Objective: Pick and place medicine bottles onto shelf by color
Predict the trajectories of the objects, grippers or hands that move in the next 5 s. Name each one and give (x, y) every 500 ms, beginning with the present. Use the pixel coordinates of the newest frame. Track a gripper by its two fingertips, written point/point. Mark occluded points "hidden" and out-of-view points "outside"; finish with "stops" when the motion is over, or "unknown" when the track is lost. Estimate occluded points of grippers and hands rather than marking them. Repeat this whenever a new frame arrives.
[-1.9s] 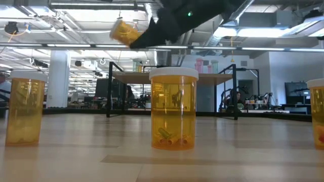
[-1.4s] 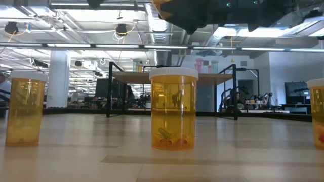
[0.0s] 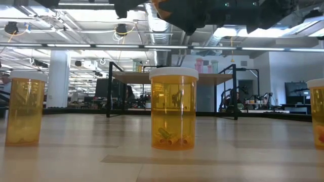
wide amber medicine bottle: (161, 6) (158, 3) (153, 26) (160, 42) (157, 61) (155, 64) (153, 66) stops
robot's left gripper: outside outside (151, 22)/(156, 18) (158, 40)/(163, 36) (154, 58)/(161, 56) (151, 62)/(158, 60) (150, 65)/(157, 63) (149, 66)/(157, 64) (151, 64)/(160, 61) (148, 55)/(157, 52) (143, 19)/(149, 12)
robot's right gripper: (159, 4)/(158, 14) (163, 15)/(163, 27) (189, 16)/(188, 28) (192, 10)/(189, 24) (192, 10)/(189, 24) (192, 10)/(189, 24) (192, 10)/(189, 24) (192, 10)/(189, 23) (192, 10)/(189, 24) (192, 10)/(189, 24) (199, 5)/(193, 20)

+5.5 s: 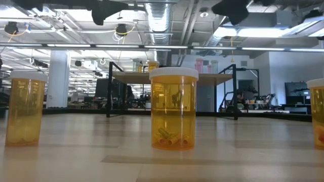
small amber medicine bottle: (322, 114) (322, 114) (322, 114) (322, 114) (322, 114) (321, 112) (316, 100) (268, 76) (209, 49) (180, 43) (182, 63)
robot's left gripper: (128, 6)/outside (129, 6)/outside (129, 8)/outside (129, 10)/outside (129, 11)/outside (129, 13)/outside (129, 14)/outside (128, 20)/(129, 4) stops
robot's right gripper: outside/(214, 12) outside/(237, 22) (311, 6)/(260, 42) outside/(288, 79) outside/(293, 103) outside/(301, 102) outside/(304, 98) (258, 22)/(241, 34) (197, 26)/(195, 30) (181, 36)/(182, 39) (182, 58)/(183, 60)

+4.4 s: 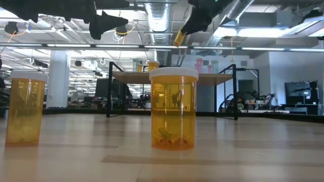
small amber medicine bottle: (180, 38) (182, 62) (183, 67) stops
robot's left gripper: (128, 21)/(129, 6) (128, 21)/(129, 6) (128, 22)/(129, 8) (128, 22)/(129, 8) (128, 22)/(129, 8) (127, 27)/(129, 13) stops
robot's right gripper: (182, 31)/(182, 34) (182, 57)/(183, 58) (182, 65)/(184, 67) (182, 64)/(184, 66) (185, 56)/(188, 59) (189, 18)/(189, 24) outside outside/(187, 14) (191, 10)/(176, 27) outside/(176, 20) (197, 18)/(165, 45)

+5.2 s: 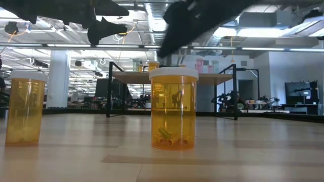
large amber medicine bottle: (174, 108) (174, 108) (174, 108) (171, 97) (171, 77) (174, 52) (177, 51) (182, 62) (183, 64) stops
robot's right gripper: (196, 37)/(162, 58) (197, 68)/(162, 80) (191, 85)/(164, 90) (183, 83)/(166, 87) (175, 36)/(165, 45) (171, 21)/(172, 26) (177, 44)/(180, 47) (181, 57)/(183, 60) (182, 57)/(184, 60) (184, 57)/(186, 60) (186, 51)/(188, 54)

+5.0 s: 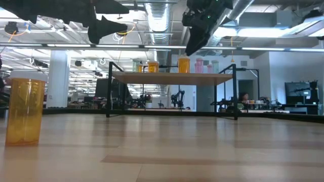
robot's left gripper: (127, 27)/(129, 12) (127, 27)/(129, 12) (127, 27)/(129, 13) (127, 28)/(129, 14) (127, 28)/(129, 14) (127, 29)/(129, 14) (127, 29)/(129, 14) (128, 27)/(128, 11) (127, 13)/outside (112, 19)/outside (98, 24)/outside
robot's right gripper: (186, 51)/(188, 54) (183, 37)/(184, 42) (181, 16)/(178, 25) (187, 12)/(181, 24) outside outside outside/(138, 2) outside/(131, 8) outside outside outside

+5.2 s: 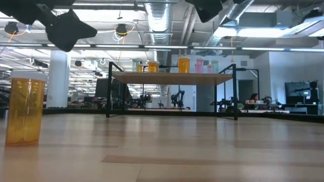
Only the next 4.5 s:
slim amber medicine bottle: (26, 108) (26, 108) (26, 108) (26, 108) (26, 108) (27, 108) (39, 106) (69, 94) (122, 40) (136, 40)
robot's left gripper: (96, 32)/(75, 4) (80, 36)/outside (62, 76)/(17, 53) (57, 81)/(12, 62) (55, 95)/(7, 82) (51, 92)/(22, 85) (53, 91)/(37, 87) (78, 83)/(68, 79) (123, 34)/(122, 29) (135, 35)/(136, 32)
robot's right gripper: outside outside outside outside outside/(186, 0) outside/(186, 1) outside/(186, 1) outside/(187, 3) outside/(187, 3) outside/(183, 7)

